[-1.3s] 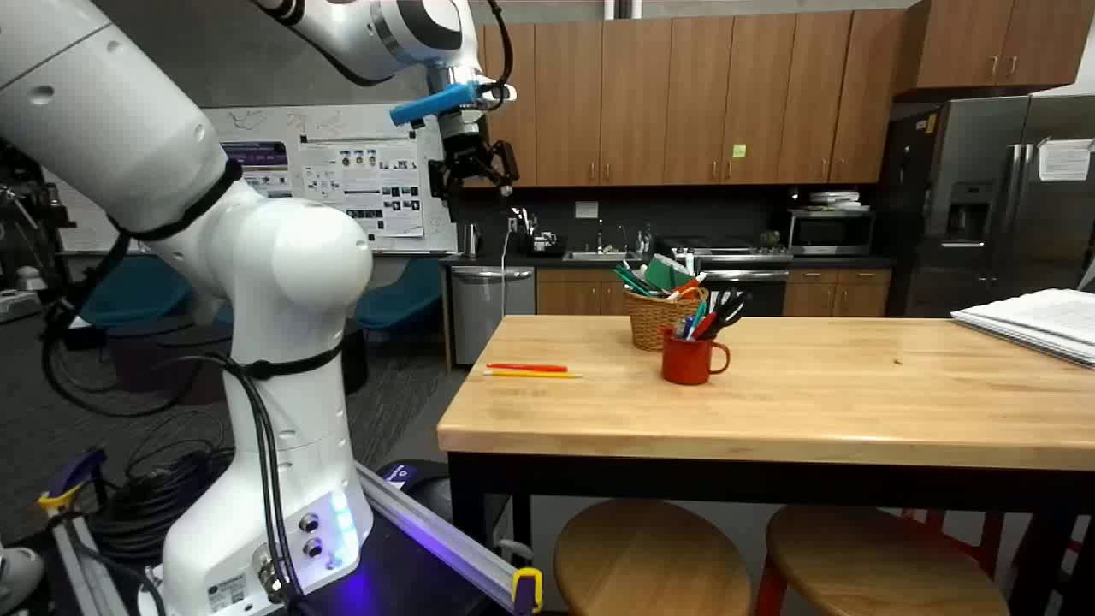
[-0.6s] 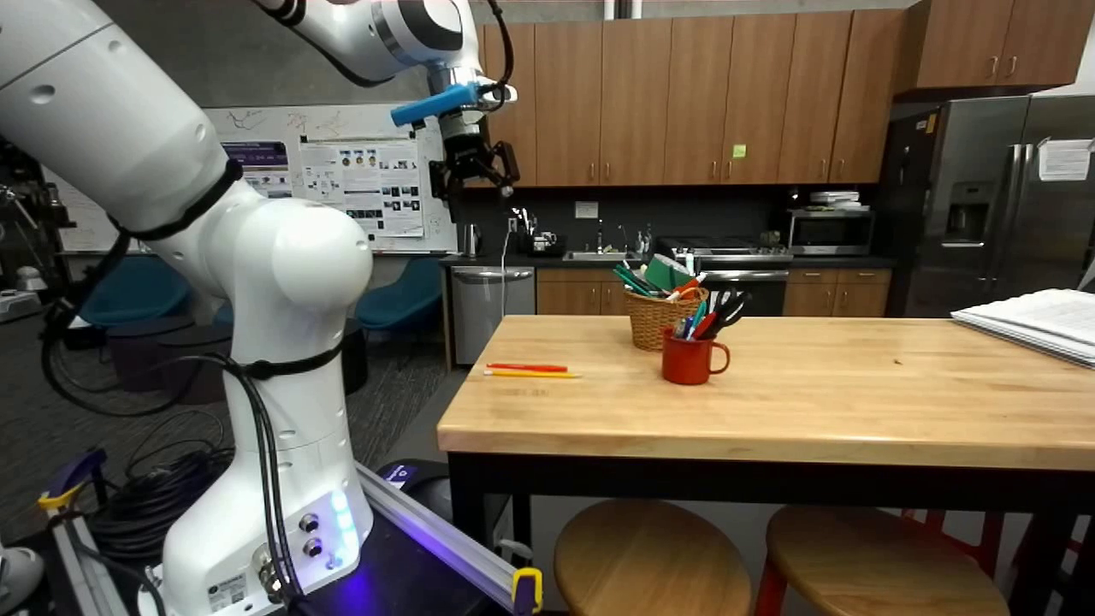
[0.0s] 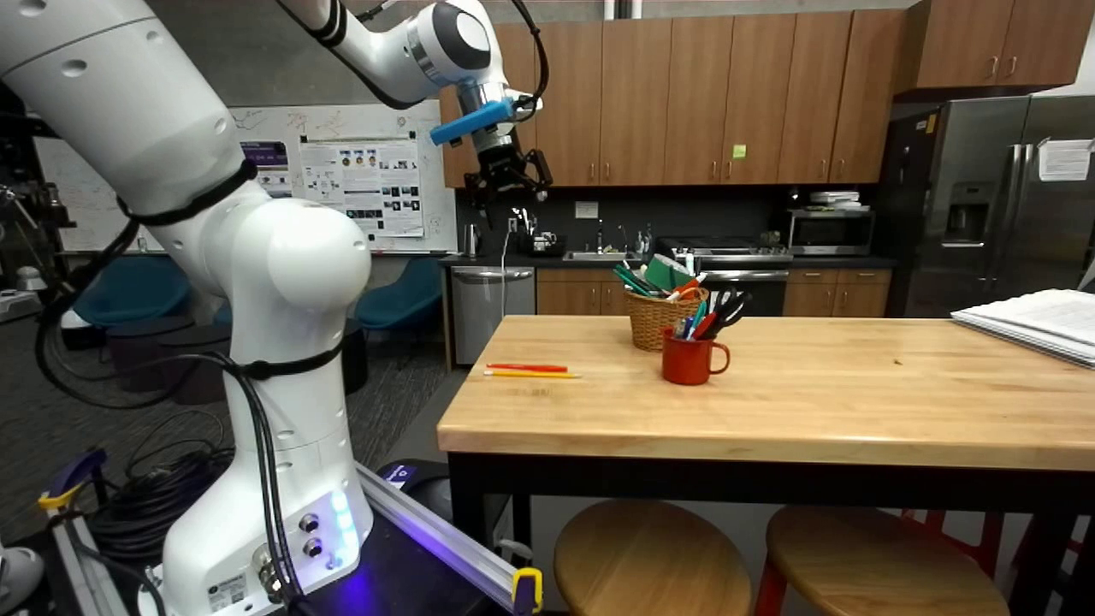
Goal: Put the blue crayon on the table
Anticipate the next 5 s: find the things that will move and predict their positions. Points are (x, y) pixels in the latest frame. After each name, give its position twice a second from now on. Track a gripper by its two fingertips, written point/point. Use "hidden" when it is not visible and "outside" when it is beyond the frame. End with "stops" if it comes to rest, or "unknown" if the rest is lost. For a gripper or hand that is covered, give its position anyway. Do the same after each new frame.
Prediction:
blue crayon: (674, 296) (674, 296) (674, 296) (674, 296) (674, 296) (674, 296) (674, 296) (675, 296) (672, 284) (655, 263) (622, 241)
gripper: (540, 219)/(497, 231) (578, 234)/(537, 245) (619, 240)/(578, 257) (643, 254)/(601, 270) (666, 256)/(624, 271) (680, 253)/(638, 269) (686, 264)/(649, 278) (676, 275)/(663, 280) (667, 268)/(662, 269) (647, 243)/(642, 245) (612, 216)/(607, 219)

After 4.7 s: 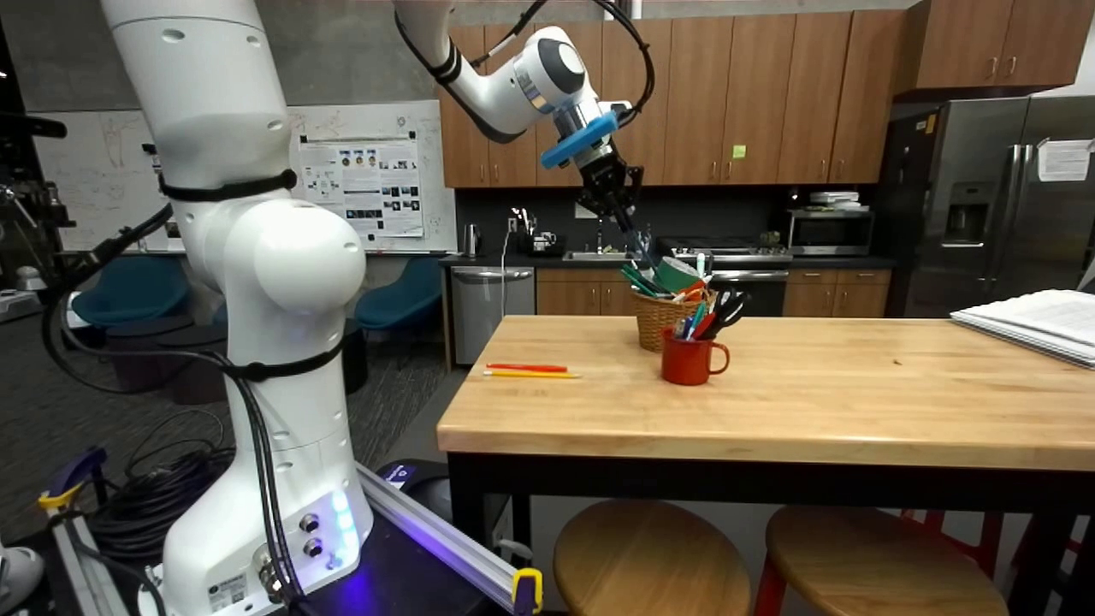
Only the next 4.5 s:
blue crayon: (645, 252) (600, 233) (537, 243) (534, 265) (536, 288) (542, 309) (547, 333) (553, 349) stops
gripper: (633, 230)/(628, 232) (585, 209)/(580, 212) (529, 226)/(524, 228) (528, 256)/(523, 258) (536, 277)/(531, 278) (542, 300)/(537, 301) (547, 311)/(540, 313) (566, 310)/(537, 318) (560, 287)/(515, 296) (539, 263)/(495, 269)

